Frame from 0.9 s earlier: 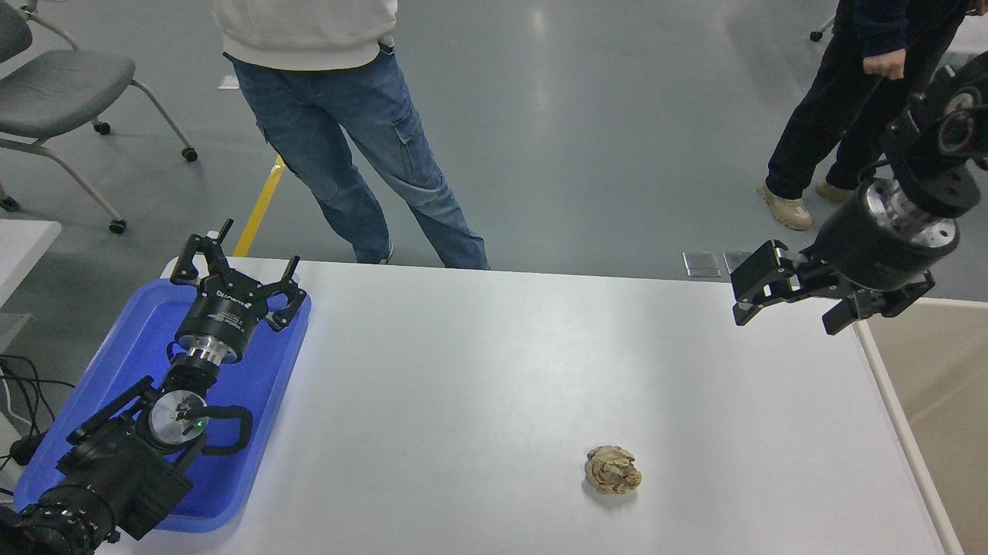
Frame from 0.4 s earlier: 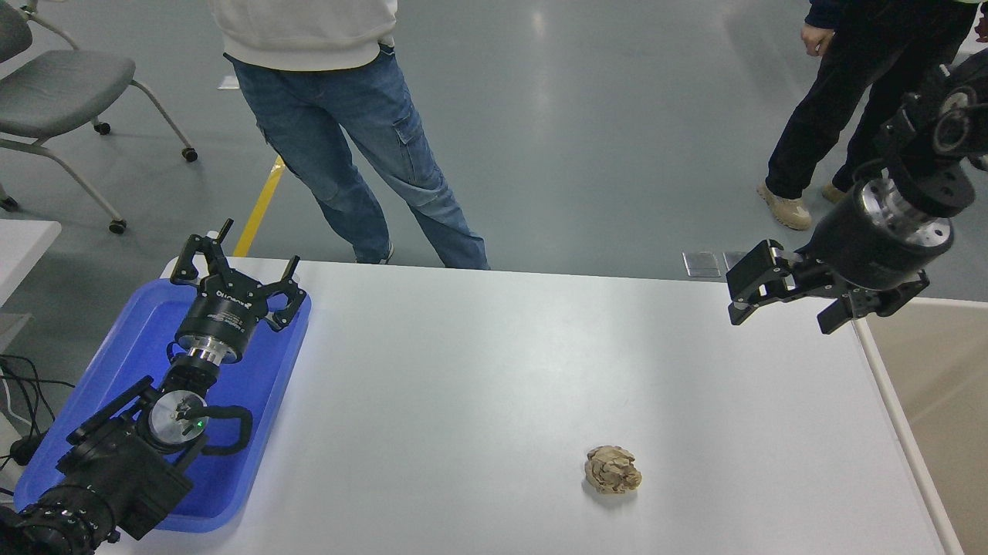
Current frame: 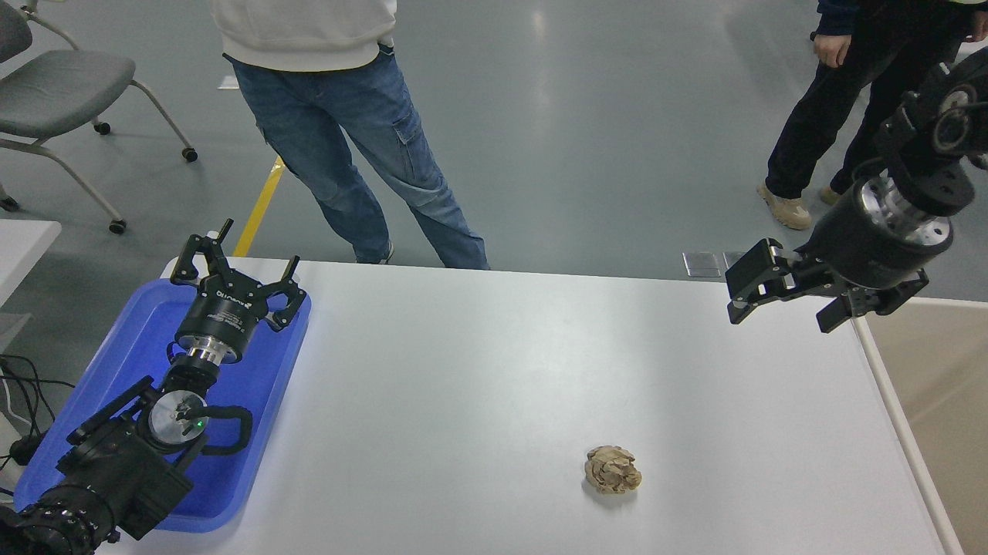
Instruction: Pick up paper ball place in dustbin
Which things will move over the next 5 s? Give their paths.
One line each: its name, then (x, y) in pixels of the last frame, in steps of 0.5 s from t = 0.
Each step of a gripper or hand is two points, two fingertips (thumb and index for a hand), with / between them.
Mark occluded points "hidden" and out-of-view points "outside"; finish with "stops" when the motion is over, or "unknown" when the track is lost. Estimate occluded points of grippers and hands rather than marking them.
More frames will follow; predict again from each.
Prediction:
crumpled brown paper ball: (613, 470) (613, 470) (613, 470) (613, 470) (613, 470) (613, 470) (613, 470) (612, 470) (609, 471) (625, 453) (671, 385)
bystander's hand: (843, 59)/(834, 66) (866, 66)/(857, 74) (859, 64)/(851, 72) (853, 64)/(844, 72) (859, 66)/(849, 72) (864, 63)/(854, 69) (844, 57)/(835, 64) (859, 59)/(850, 65) (843, 59)/(834, 65) stops
robot's right gripper: (738, 315)/(820, 324) (740, 320)/(822, 328) (731, 313)/(809, 322) (731, 315)/(809, 327) (718, 329)/(795, 340) (646, 370)/(713, 374) (601, 428)/(662, 433) (591, 451)/(649, 462) (610, 463)/(610, 463) (624, 444)/(624, 444) (672, 371)/(672, 371)

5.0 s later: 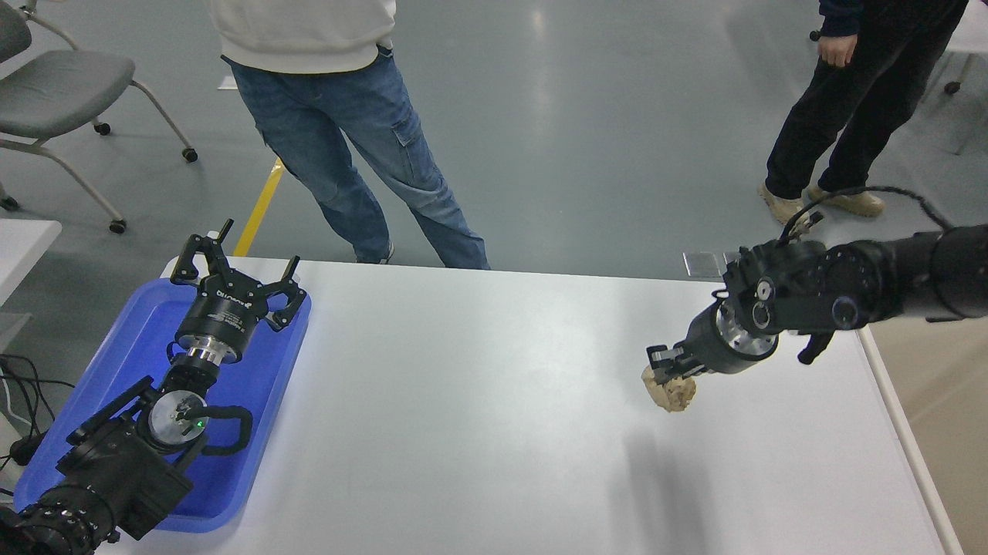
crumpled brown paper ball: (670, 387) (713, 292) (757, 228) (838, 211) (919, 207) hidden hidden hidden hidden hidden hidden
bystander's hand: (851, 60)/(841, 66) (850, 61)/(840, 67) (845, 61)/(835, 67) (864, 65)/(855, 71) (892, 60)/(883, 67) outside outside outside outside outside outside
robot's right gripper: (671, 373)/(671, 373) (710, 271)/(710, 271) (750, 215)/(750, 215) (843, 192)/(843, 192) (971, 218)/(971, 218) outside outside outside outside (921, 227)/(889, 282) (927, 154)/(853, 192)

